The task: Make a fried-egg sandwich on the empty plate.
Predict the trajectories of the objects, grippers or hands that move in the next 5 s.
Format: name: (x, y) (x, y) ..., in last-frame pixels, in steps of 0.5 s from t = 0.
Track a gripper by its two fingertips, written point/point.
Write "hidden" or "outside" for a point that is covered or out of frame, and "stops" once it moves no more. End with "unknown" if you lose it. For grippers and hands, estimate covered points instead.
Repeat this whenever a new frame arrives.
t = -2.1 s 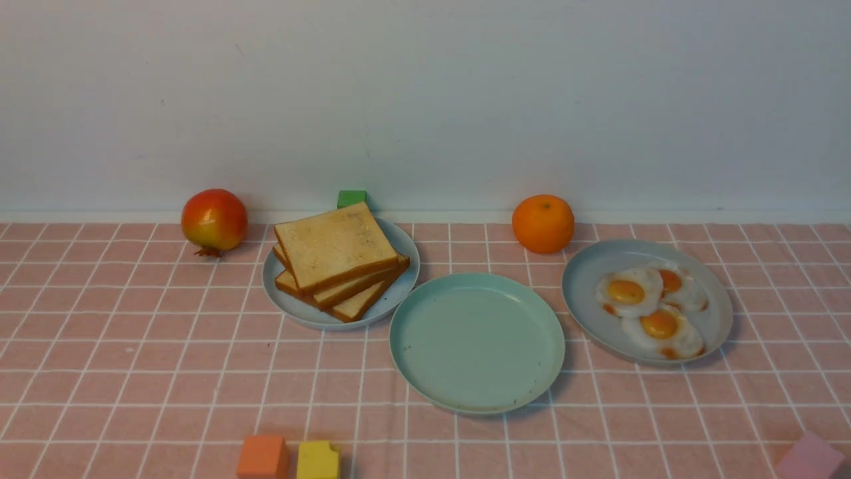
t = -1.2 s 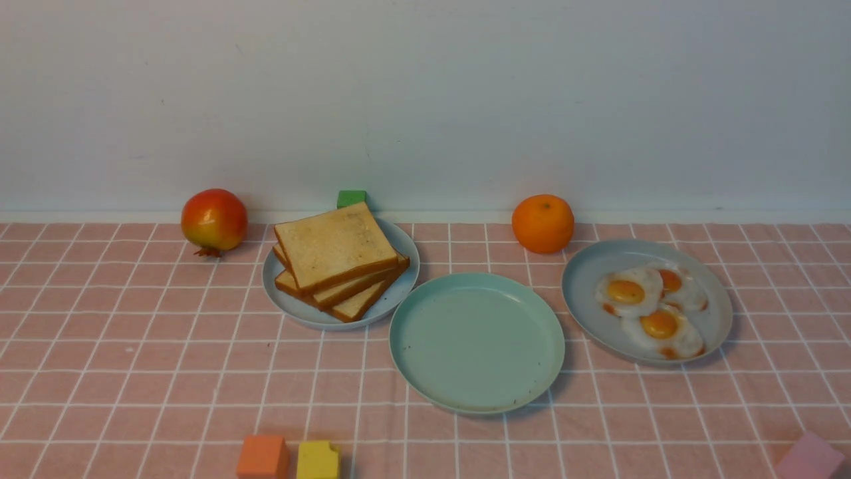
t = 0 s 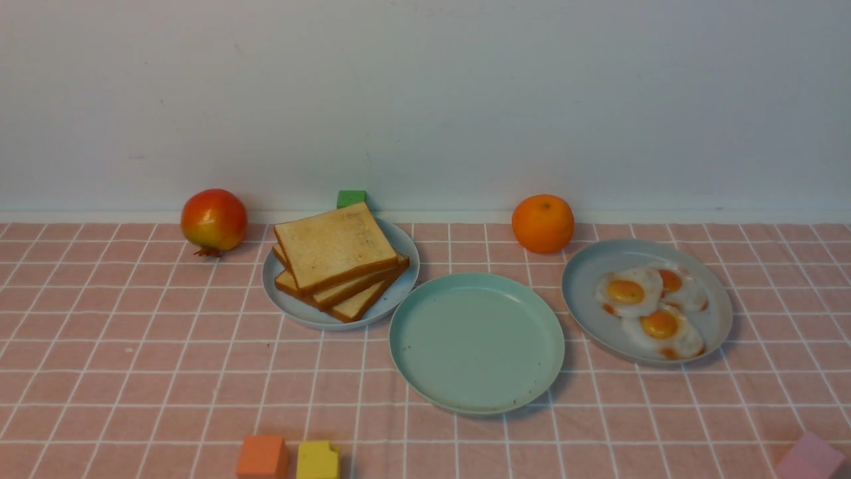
toast slice: (335, 249) (335, 249) (335, 249) (335, 249) (335, 249) (335, 249) (335, 249) (335, 249) (374, 265) (471, 306) (502, 328)
robot's left gripper: outside (48, 445)/(59, 438) (233, 382)/(234, 382) (319, 314)/(321, 315) (334, 314)/(335, 315) (311, 245)/(323, 257) (317, 254)/(339, 278) (321, 260)/(339, 287) (326, 271)/(332, 281) (450, 254)/(454, 262) (470, 372)/(472, 382)

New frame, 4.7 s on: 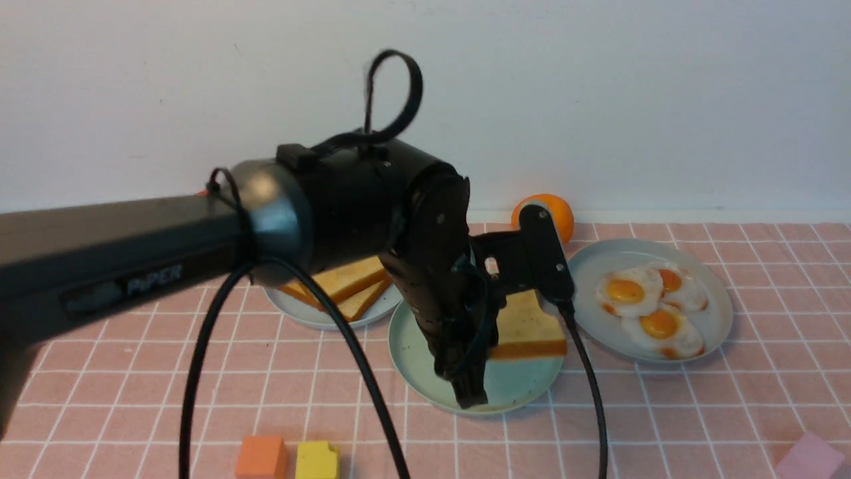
toast slice: (509, 322) (497, 332) (484, 342) (479, 346) (479, 346) (479, 346) (479, 346) (479, 346) (479, 346) (479, 346) hidden
fried egg: (629, 290) (629, 290) (629, 290) (629, 290) (629, 290) (630, 290) (632, 289) (636, 286) (633, 259) (624, 217) hidden
robot's left gripper: (477, 344)/(479, 354) (467, 361)/(469, 370) (457, 346)/(470, 384) (456, 284)/(470, 297) outside outside outside outside outside outside outside
robot's right gripper: outside outside outside outside (676, 331)/(685, 325) (613, 310)/(634, 274) (606, 323)/(622, 285) (612, 312)/(618, 296) (616, 289)/(620, 281) (649, 260)/(655, 253) (479, 311)/(484, 301)

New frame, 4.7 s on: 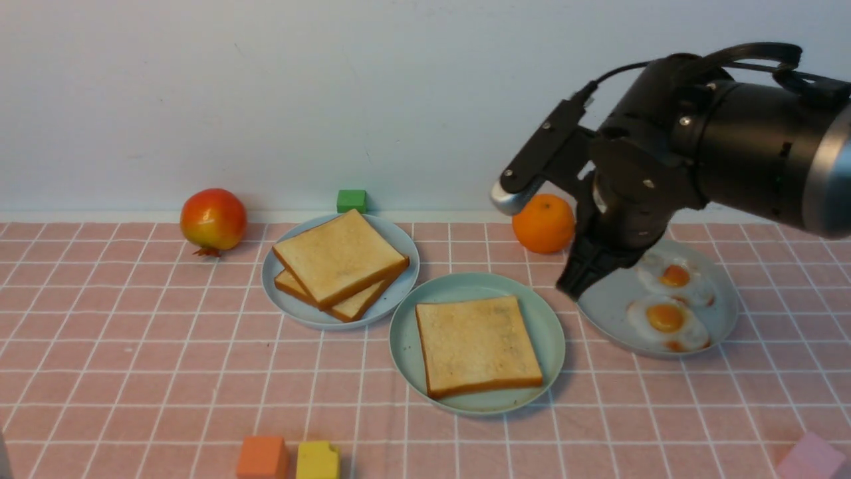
toast slice: (340, 259) (340, 259) (340, 259) (340, 259) (340, 259) (340, 259) (341, 259) (341, 259) (342, 259) (400, 284) (458, 308)
fried egg: (621, 200) hidden hidden hidden hidden (469, 338) (470, 338) (471, 338) (472, 338) hidden hidden
robot's left gripper: outside outside outside outside outside (263, 452)/(265, 453) (320, 306)/(322, 306) (340, 268)/(353, 282) (340, 275)/(356, 294) (340, 266)/(344, 270) (476, 317)/(477, 323)
robot's right gripper: (606, 250)/(611, 241) (459, 339)/(463, 329) (454, 327)/(457, 317) (443, 336)/(445, 327) (438, 371)/(466, 314) (581, 297)/(593, 286) (778, 349)/(779, 348) (836, 371)/(837, 369) (834, 363)/(837, 361) outside outside

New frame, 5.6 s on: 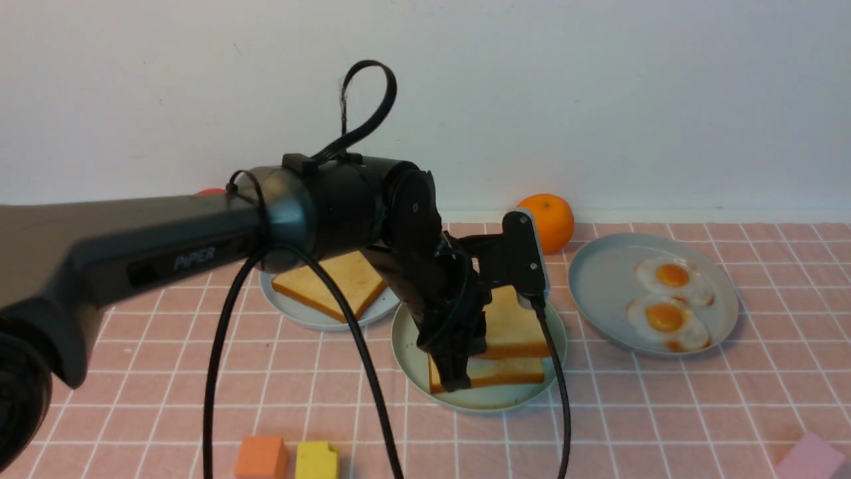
robot's left gripper: (481, 345)/(482, 350) (477, 354)/(478, 359) (476, 337)/(479, 371) (487, 227)/(494, 235) (207, 402)/(209, 404) (141, 470)/(142, 472) (141, 470)/(142, 472) (141, 470)/(142, 471) (141, 470)/(142, 471) (142, 473)/(143, 475) (143, 475)/(145, 478)

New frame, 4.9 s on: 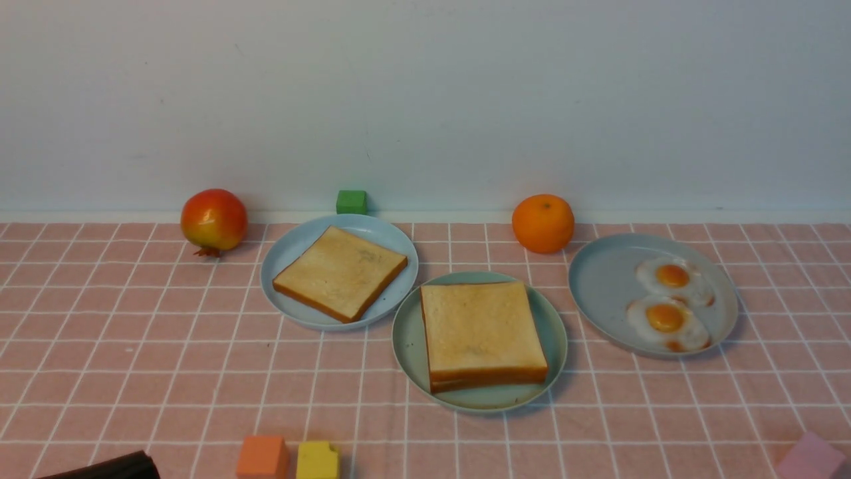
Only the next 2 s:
robot's left gripper: (143, 475)/(145, 478) (143, 475)/(145, 478) (27, 389)/(29, 390) outside outside

